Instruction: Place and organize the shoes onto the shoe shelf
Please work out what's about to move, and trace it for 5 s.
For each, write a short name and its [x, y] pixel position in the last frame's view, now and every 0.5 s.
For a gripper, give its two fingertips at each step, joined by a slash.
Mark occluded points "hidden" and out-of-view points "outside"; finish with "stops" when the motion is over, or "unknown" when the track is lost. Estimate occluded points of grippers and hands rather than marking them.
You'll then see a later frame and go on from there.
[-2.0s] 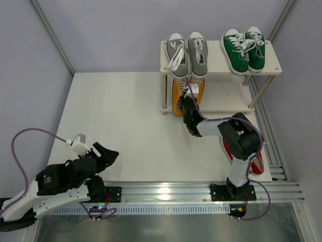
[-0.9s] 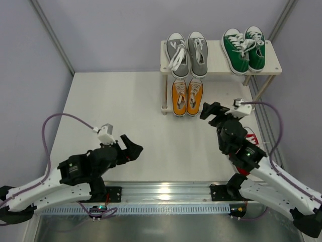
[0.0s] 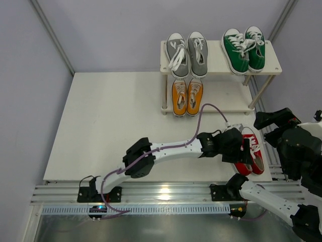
red sneaker: [236, 151] [236, 151] [240, 153] [217, 160] [188, 162] [185, 160] [190, 156] [190, 156] [190, 156] [190, 156] [208, 148]
robot's left gripper: [237, 162]/[251, 163] [229, 166]/[241, 166] [236, 165]/[236, 165] [204, 162]/[204, 162] [167, 166]/[167, 166] [179, 163]/[180, 163] [178, 155]/[195, 152] [145, 148]/[162, 143] [128, 151]/[144, 145] [123, 152]/[139, 146] [116, 152]/[130, 146]
robot's right gripper: [258, 112]/[275, 127] [253, 117]/[271, 130] [251, 118]/[270, 130] [241, 125]/[260, 135] [214, 147]/[234, 151] [199, 154]/[217, 156] [198, 157]/[217, 158] [184, 168]/[201, 166] [179, 165]/[196, 164] [194, 162]/[195, 162] [213, 155]/[214, 155]

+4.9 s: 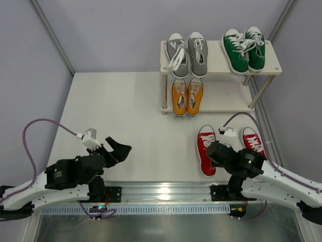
red sneaker: [207, 151] [217, 128] [220, 100] [216, 96] [219, 94] [218, 94] [216, 96] stops
red sneaker: [256, 151] [256, 151] [256, 151] [256, 151] [256, 151] [256, 151] [256, 151] [256, 151] [256, 151] [253, 151] [231, 150]
robot's left gripper: [116, 152]/[130, 147] [121, 148]/[137, 145] [126, 144]/[141, 141] [125, 142]/[142, 139] [126, 141]/[143, 137] [128, 139]/[144, 134] [127, 138]/[142, 133] [127, 139]/[143, 134] [133, 142]/[148, 139] [132, 141]/[146, 138] [128, 143]/[141, 139]
robot's right gripper: [212, 156]/[213, 157] [221, 133]/[222, 134] [224, 106]/[225, 106] [219, 101]/[220, 102] [223, 100]/[223, 100] [223, 99]/[223, 100] [215, 96]/[223, 99] [234, 102]/[251, 112] [244, 142]/[257, 155] [247, 153]/[249, 154] [224, 145]/[225, 146]

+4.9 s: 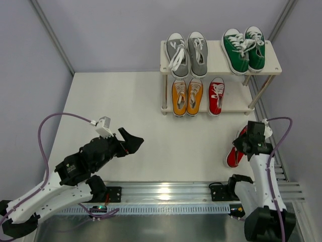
red sneaker: [239, 146] [199, 164] [162, 146] [161, 145] [161, 145] [161, 145] [161, 144] [162, 147] [187, 150] [220, 146] [232, 128]
robot's left gripper: [129, 142]/[142, 139] [123, 143]/[136, 139] [114, 144]/[127, 138] [113, 144]/[127, 138] [111, 148]/[124, 142] [109, 150]/[122, 144] [106, 152]/[118, 146] [102, 154]/[112, 148] [98, 156]/[107, 149] [102, 154]/[111, 148] [113, 149]/[124, 144]
robot's right gripper: [234, 144]/[235, 145] [194, 168]/[195, 168] [153, 152]/[168, 144] [172, 156]/[187, 148] [163, 167]/[177, 157] [148, 169]/[164, 161] [149, 151]/[165, 151] [160, 152]/[161, 152] [184, 157]/[185, 156] [220, 150]/[221, 150] [232, 131]/[233, 131]

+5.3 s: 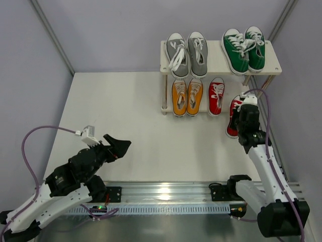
red sneaker: [235, 116] [234, 102] [236, 97] [236, 95] [234, 93] stops
robot's left gripper: [118, 146]/[130, 141] [128, 140]/[141, 137] [131, 135]/[145, 132] [132, 133]/[147, 130] [132, 131]/[146, 128] [131, 132]/[145, 128] [130, 132]/[144, 128] [130, 133]/[144, 129] [126, 134]/[138, 130] stops
robot's right gripper: [233, 119]/[234, 119] [233, 105]/[234, 105] [234, 103]/[235, 103] [234, 100]/[235, 100] [231, 96]/[232, 96] [231, 97]/[233, 97] [232, 89]/[247, 90] [222, 97]/[237, 96] [217, 104]/[229, 104] [218, 107]/[225, 107] [224, 105]/[225, 105]

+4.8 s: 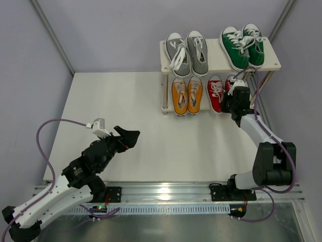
robot's left gripper: [126, 136]/[138, 131] [125, 136]/[137, 131] [125, 136]/[138, 131] [126, 132]/[139, 128] [144, 89]/[144, 89] [156, 55]/[156, 55] [166, 59]/[166, 59] [171, 58]/[171, 58] [141, 65]/[157, 56] [119, 102]/[136, 96] [111, 118]/[130, 112]
robot's right gripper: [221, 105]/[222, 105] [227, 104]/[228, 104] [224, 97]/[236, 99] [211, 103]/[220, 102] [217, 93]/[222, 93] [216, 100]/[220, 99] [215, 103]/[219, 103] [215, 107]/[219, 107] [214, 107]/[230, 107] [221, 103]/[240, 105] [223, 100]/[241, 105]

